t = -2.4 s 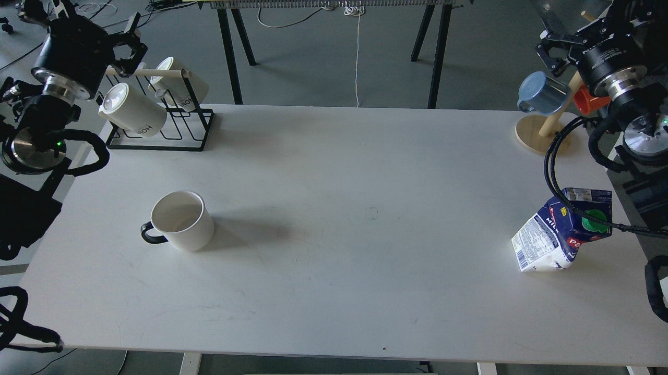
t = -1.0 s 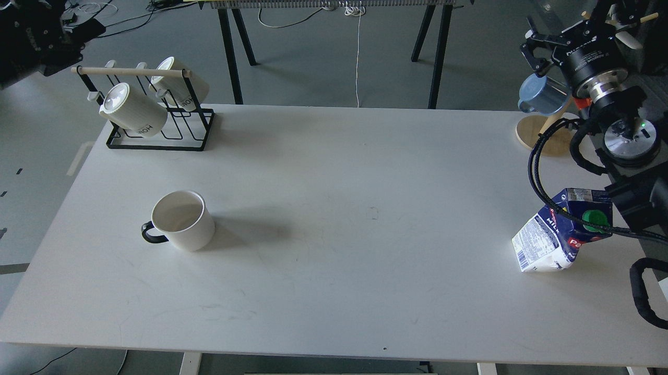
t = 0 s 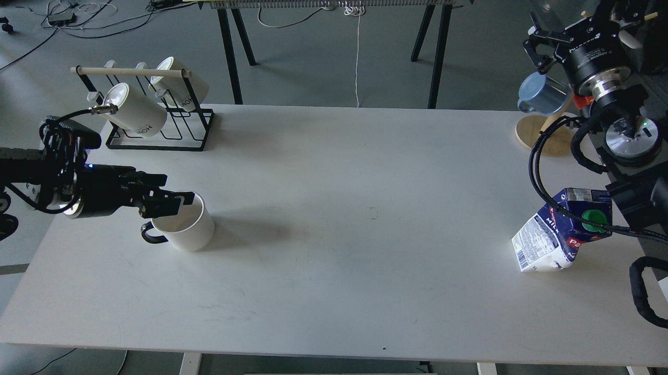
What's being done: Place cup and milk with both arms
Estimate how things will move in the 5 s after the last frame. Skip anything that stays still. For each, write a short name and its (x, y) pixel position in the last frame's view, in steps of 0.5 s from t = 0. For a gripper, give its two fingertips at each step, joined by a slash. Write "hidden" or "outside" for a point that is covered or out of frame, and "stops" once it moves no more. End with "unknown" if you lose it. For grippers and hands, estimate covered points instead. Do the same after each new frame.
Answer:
white mug with black handle: (182, 221) (182, 221) (188, 222) (252, 208) (361, 226) (375, 247) (373, 253) stops
robot's left gripper: (185, 203)/(158, 189) (179, 214)/(159, 204) (171, 213)/(169, 212) (228, 193)/(227, 193) (362, 204)/(361, 203) (365, 236)/(363, 232) (369, 226)/(354, 205) (338, 58)/(313, 77) outside/(237, 21) outside/(190, 20) (151, 27)/(196, 61)
robot's right gripper: outside/(526, 21) outside/(526, 22) outside/(526, 22) outside outside outside outside outside outside/(621, 82) outside/(656, 208) outside/(643, 309)

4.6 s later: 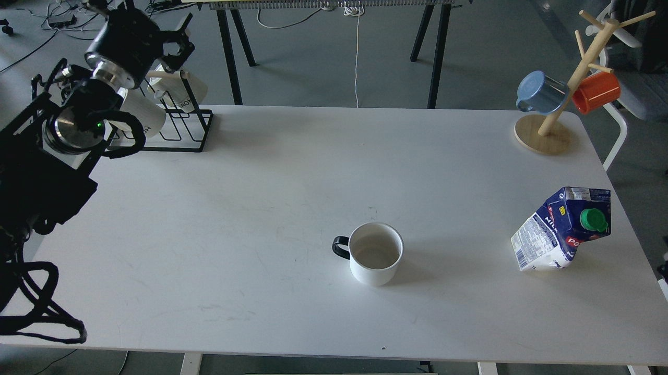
blue and white milk carton: (561, 229) (561, 229) (561, 229) (561, 229) (561, 229) (556, 228) (517, 216) (438, 213) (425, 221) stops
robot's left gripper: outside/(193, 28) (148, 29)/(194, 62) (142, 28)/(187, 62) (132, 25)/(178, 59) (120, 22)/(168, 57) (111, 19)/(159, 56) (113, 19)/(161, 56) (113, 21)/(160, 58) (110, 21)/(157, 58) (108, 18)/(156, 55) (100, 14)/(149, 52)
robot's right gripper: outside/(665, 232) outside/(632, 315) (612, 296)/(556, 306) (594, 255)/(541, 265) (576, 248)/(530, 252) (554, 230)/(538, 232) (522, 221)/(510, 223) (425, 218)/(413, 221) (424, 228)/(408, 232) (444, 231)/(398, 243) (464, 253)/(417, 268)

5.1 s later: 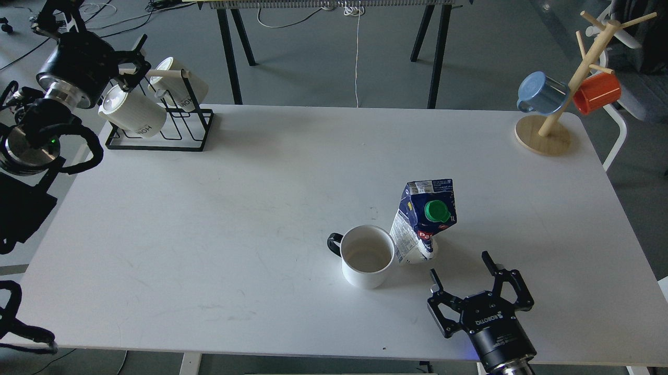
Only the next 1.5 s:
robot's left gripper: (100, 14)/(149, 52) (103, 17)/(152, 54) (94, 29)/(146, 60) (92, 31)/(146, 59)
robot's right gripper: (477, 257)/(429, 273) (633, 142)/(566, 168) outside/(604, 31) outside/(530, 3)

